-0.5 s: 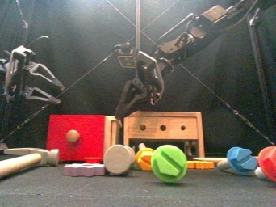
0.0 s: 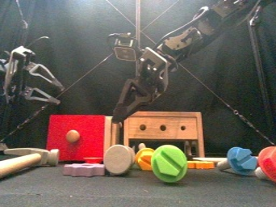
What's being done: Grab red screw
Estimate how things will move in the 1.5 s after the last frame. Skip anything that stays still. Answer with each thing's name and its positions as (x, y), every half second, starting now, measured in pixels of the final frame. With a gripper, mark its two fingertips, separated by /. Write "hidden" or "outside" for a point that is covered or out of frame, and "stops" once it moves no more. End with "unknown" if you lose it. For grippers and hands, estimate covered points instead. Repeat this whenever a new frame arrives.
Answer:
right gripper: (114, 122)/(120, 126) (93, 124)/(100, 131) (86, 132)/(101, 140) (82, 141)/(107, 150)

